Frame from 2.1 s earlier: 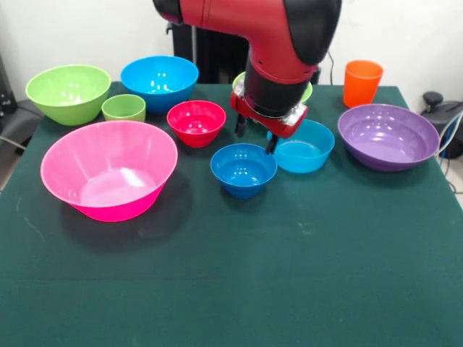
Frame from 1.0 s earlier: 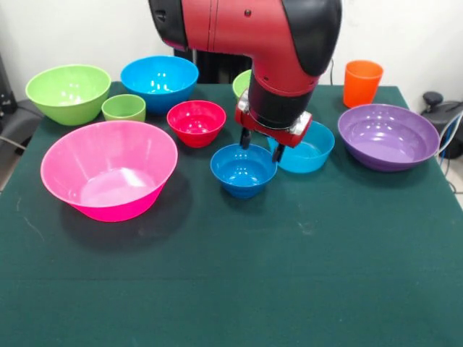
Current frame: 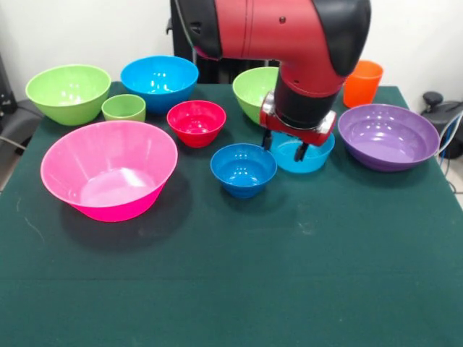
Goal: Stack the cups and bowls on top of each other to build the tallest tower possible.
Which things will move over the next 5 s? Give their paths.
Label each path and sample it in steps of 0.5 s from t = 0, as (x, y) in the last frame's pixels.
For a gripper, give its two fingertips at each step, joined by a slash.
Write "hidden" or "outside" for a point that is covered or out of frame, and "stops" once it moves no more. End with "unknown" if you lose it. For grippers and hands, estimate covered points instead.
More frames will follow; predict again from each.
purple shallow bowl: (389, 137) (389, 137) (389, 137) (389, 137) (389, 137) (382, 135) (370, 131) stops
gripper: (297, 159)/(274, 151) (318, 146)/(295, 139) (337, 134)/(315, 127) (355, 128)/(333, 121) (369, 121)/(348, 114) (369, 130)/(348, 123) (355, 137)/(336, 129) (356, 136)/(337, 128) (361, 135)/(341, 127) (366, 133)/(344, 124) (353, 132)/(331, 122)

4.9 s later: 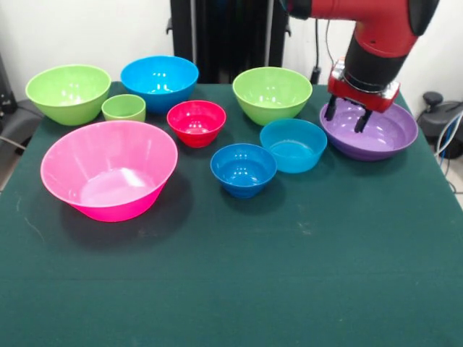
gripper: (361, 132)/(339, 123) (348, 132)/(326, 122) (343, 126)/(321, 116) (340, 115)/(320, 105) (334, 112)/(313, 102) (328, 114)/(308, 104) (326, 116)/(307, 106) (327, 116)/(308, 106) (338, 118)/(318, 109) (352, 128)/(332, 120) (355, 137)/(335, 130)

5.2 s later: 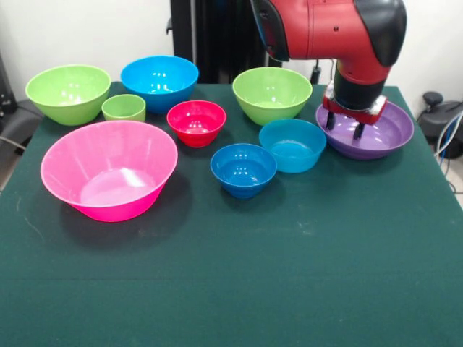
purple shallow bowl: (365, 128) (365, 128) (365, 127) (366, 127) (367, 127) (368, 127) (374, 130) (385, 139) (389, 150) (387, 155) (387, 155)
gripper: (356, 139)/(336, 131) (356, 139)/(336, 131) (358, 139)/(338, 132) (360, 140)/(340, 133) (363, 139)/(342, 134) (364, 137)/(343, 134) (367, 138)/(346, 137) (384, 152)/(361, 154) (409, 176)/(384, 181) (415, 181)/(390, 188) (401, 176)/(377, 181)

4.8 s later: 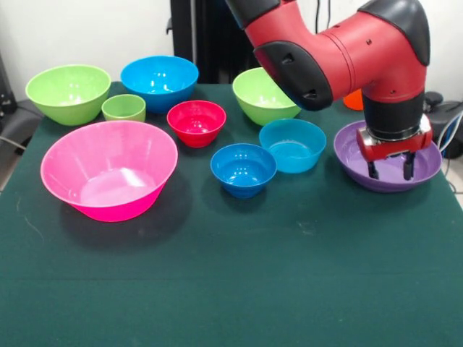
purple shallow bowl: (387, 155) (387, 155) (387, 155) (387, 155) (387, 155) (387, 155) (387, 155) (387, 155) (390, 155) (395, 156) (404, 155)
gripper: (410, 181)/(386, 187) (395, 168)/(370, 173) (393, 154)/(367, 157) (383, 152)/(358, 155) (368, 155)/(344, 157) (355, 157)/(330, 158) (348, 162)/(324, 163) (350, 169)/(327, 170) (354, 170)/(331, 171) (355, 171)/(347, 171) (362, 169)/(355, 169)

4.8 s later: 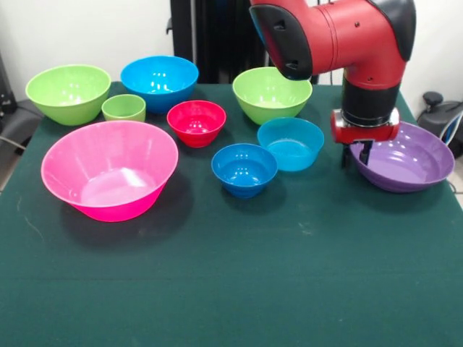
purple shallow bowl: (402, 155) (407, 155) (400, 157) (389, 158) (372, 158) (363, 155) (364, 151) (365, 152) (354, 154) (342, 153) (341, 151)
gripper: (359, 169)/(353, 169) (365, 166)/(359, 166) (365, 153)/(365, 153) (350, 148)/(350, 148) (332, 151)/(332, 151) (318, 147)/(318, 147) (319, 142)/(319, 142) (321, 143)/(321, 143) (313, 148)/(313, 148) (301, 149)/(301, 149) (298, 151)/(298, 151)

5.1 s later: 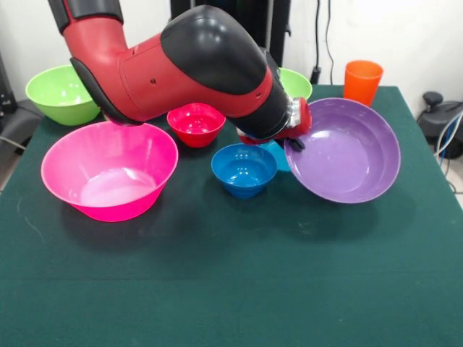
purple shallow bowl: (342, 150) (367, 144) (376, 143) (378, 143) (357, 137) (331, 140) (298, 150) (265, 158) (228, 163) (200, 161) (179, 158)
gripper: (301, 150)/(301, 150) (319, 148)/(319, 148) (327, 155)/(327, 155) (324, 160)/(324, 160) (306, 155)/(306, 155) (280, 154)/(280, 154) (252, 159)/(252, 159) (214, 170)/(214, 170) (176, 176)/(176, 176) (151, 172)/(151, 172) (130, 167)/(130, 167)

